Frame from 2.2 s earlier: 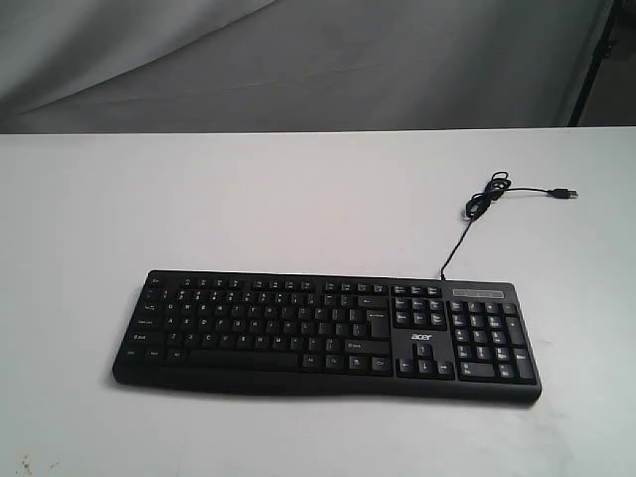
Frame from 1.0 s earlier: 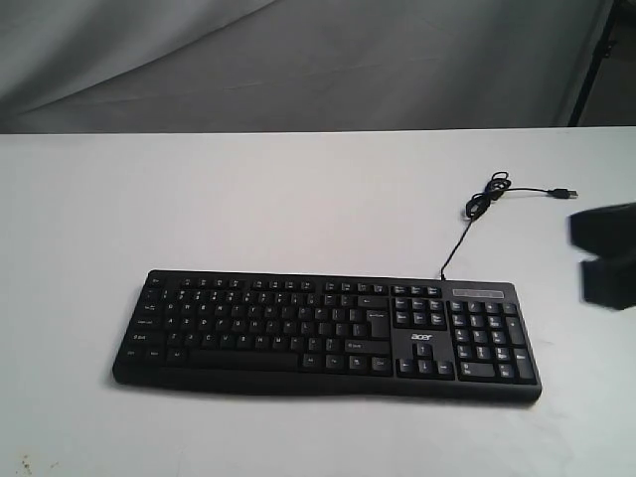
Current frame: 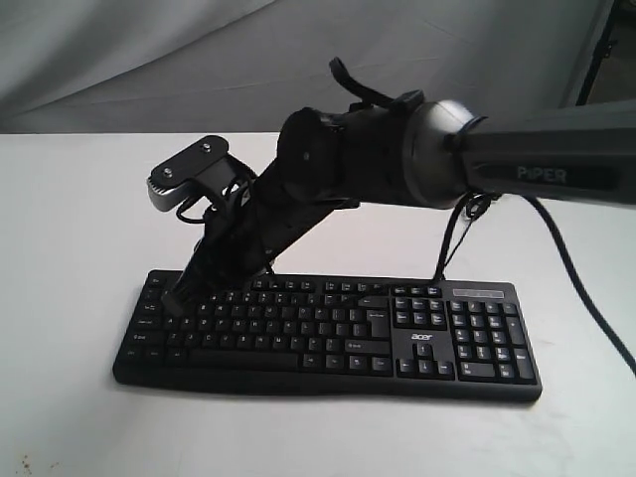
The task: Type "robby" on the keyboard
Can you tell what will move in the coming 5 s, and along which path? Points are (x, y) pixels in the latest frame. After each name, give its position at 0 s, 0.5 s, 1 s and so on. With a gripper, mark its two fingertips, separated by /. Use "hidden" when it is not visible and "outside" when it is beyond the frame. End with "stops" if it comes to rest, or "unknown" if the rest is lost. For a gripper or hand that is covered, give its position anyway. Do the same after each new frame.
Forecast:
robot's right gripper: (203, 280)/(203, 280) (209, 294)/(209, 294) (214, 304)/(214, 304) (214, 304)/(214, 304) (217, 305)/(217, 305) (267, 284)/(267, 284) (298, 300)/(298, 300) (303, 303)/(303, 303) (302, 309)/(302, 309) (300, 305)/(300, 305) (238, 321)/(238, 321)

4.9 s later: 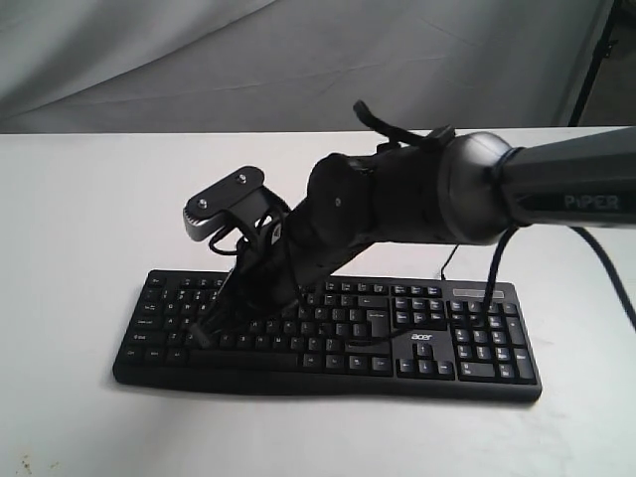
robot's right gripper: (235, 306)/(235, 306) (232, 336)/(232, 336) (235, 340)/(235, 340) (236, 340)/(236, 340) (236, 337)/(236, 337) (249, 298)/(249, 298) (249, 300)/(249, 300) (246, 302)/(246, 302) (278, 270)/(278, 270) (411, 274)/(411, 274) outside

